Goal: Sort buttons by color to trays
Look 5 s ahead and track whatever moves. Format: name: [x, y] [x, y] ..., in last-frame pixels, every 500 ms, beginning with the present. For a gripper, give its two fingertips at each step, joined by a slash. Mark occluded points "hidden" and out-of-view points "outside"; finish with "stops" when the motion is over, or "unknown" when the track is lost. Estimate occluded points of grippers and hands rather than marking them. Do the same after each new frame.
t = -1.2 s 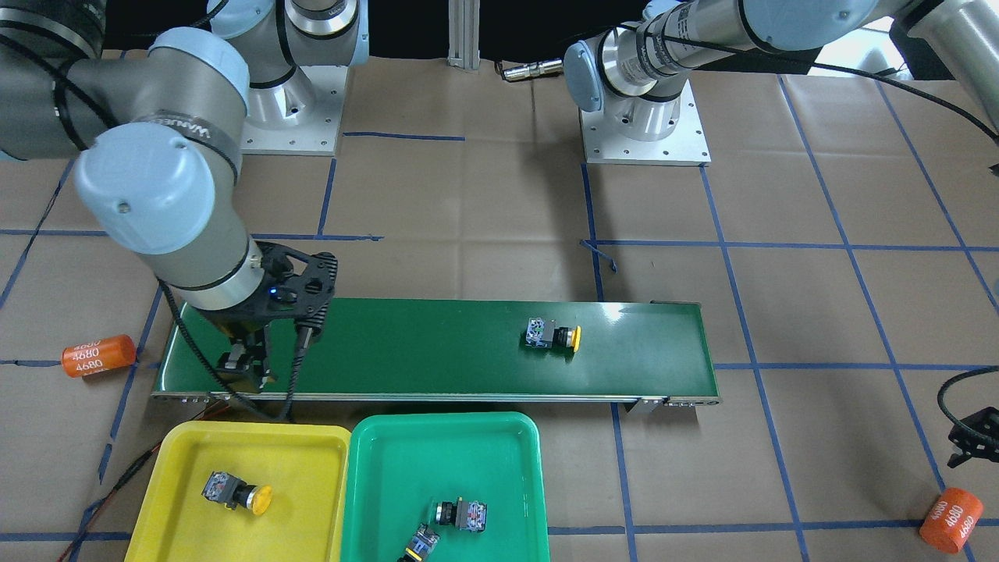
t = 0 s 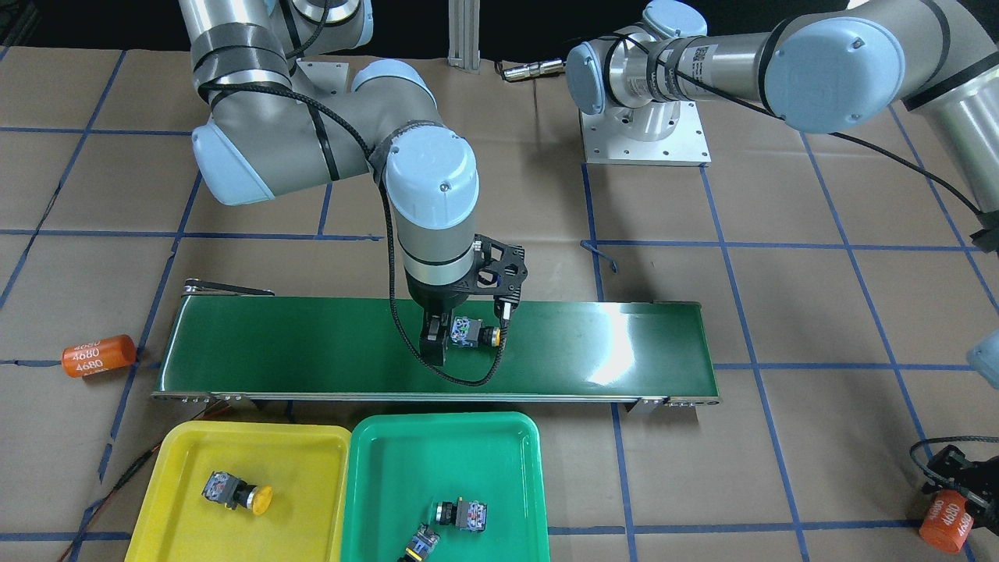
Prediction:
yellow-capped push button: [476, 334] [447, 337] [418, 340] [363, 353] [306, 368] [262, 453] [259, 489] [267, 508] [275, 527] stops
orange cylinder marked 4680: [947, 520] [896, 491] [846, 461] [755, 410] [660, 357] [618, 336] [588, 333] [557, 333] [527, 334] [494, 333] [461, 333]
robot's left gripper: [970, 523]/[926, 491] [954, 511]/[922, 486] [866, 469]/[839, 440] [750, 411]/[733, 379] [671, 368]/[664, 337] [630, 351]/[627, 320] [620, 358]/[615, 310] [638, 346]/[618, 292] [671, 283]/[622, 239] [712, 218]/[639, 195] [724, 204]/[648, 199]
robot's right gripper: [447, 298]/[436, 355] [449, 305]/[441, 358] [418, 325]/[411, 362] [373, 341]/[366, 366] [308, 353]/[299, 381] [256, 437]/[246, 470] [252, 517]/[242, 555] [252, 477]/[219, 554] [270, 367]/[208, 421] [285, 295]/[205, 315] [312, 258]/[237, 269]

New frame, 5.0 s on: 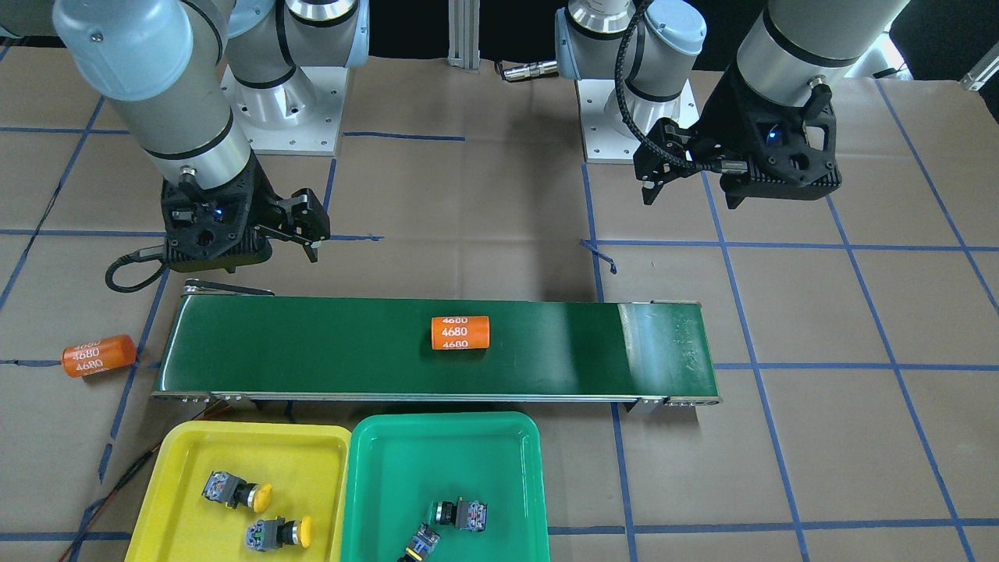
orange cylinder marked 4680: [459, 333] [427, 333] [395, 332] [361, 331] [327, 331] [294, 330] [260, 329] [227, 328] [199, 324] [174, 319] [149, 314]
robot's right gripper: [312, 256]/[236, 266] [282, 210]/[200, 206] [266, 183]/[188, 169] [270, 198]/[194, 182] [274, 210]/[198, 190] [273, 225]/[196, 208] stops

